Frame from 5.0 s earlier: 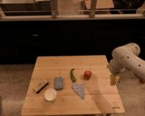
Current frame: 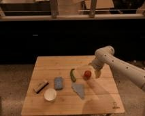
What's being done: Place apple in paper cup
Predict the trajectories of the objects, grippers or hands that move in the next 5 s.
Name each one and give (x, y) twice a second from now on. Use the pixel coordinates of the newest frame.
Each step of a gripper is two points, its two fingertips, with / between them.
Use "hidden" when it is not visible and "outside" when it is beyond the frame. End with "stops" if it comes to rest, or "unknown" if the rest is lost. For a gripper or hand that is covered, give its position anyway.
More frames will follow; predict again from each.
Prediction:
red apple: (88, 74) (88, 74) (88, 75) (88, 75) (88, 75) (88, 75) (88, 76) (87, 76) (87, 76) (86, 78) (86, 82)
robot's right gripper: (96, 77)/(89, 65) (96, 78)/(88, 66) (95, 79)/(87, 67) (95, 80)/(86, 68) (95, 80)/(87, 69) (93, 79)/(87, 71) (90, 74)/(89, 73) (90, 75)/(87, 72) (92, 78)/(85, 70) (93, 78)/(85, 69) (94, 79)/(85, 69)

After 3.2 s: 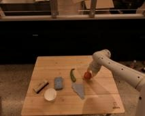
red apple: (88, 76) (87, 76) (87, 76) (86, 80) (86, 82) (86, 80) (85, 79) (84, 78) (84, 76) (83, 75) (83, 74)
robot's right gripper: (90, 74)/(89, 73) (91, 77)/(87, 71) (92, 78)/(85, 70) (94, 79)/(85, 68) (94, 79)/(84, 69) (93, 83)/(81, 73) (91, 86)/(80, 76) (91, 86)/(80, 78) (88, 84)/(83, 80) (85, 80)/(84, 79) (83, 78)/(82, 77)

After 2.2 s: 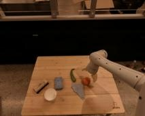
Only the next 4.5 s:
red apple: (86, 81) (85, 80) (85, 78) (84, 77) (84, 76) (83, 74) (82, 73) (82, 72) (81, 70) (81, 69)
robot's right gripper: (93, 81)/(83, 71) (92, 84)/(81, 74) (91, 86)/(80, 77) (90, 86)/(81, 79) (86, 82)/(84, 81) (85, 79)/(84, 79) (83, 76)/(82, 76) (82, 74)/(81, 73) (81, 71)/(81, 70) (80, 69)/(79, 69)

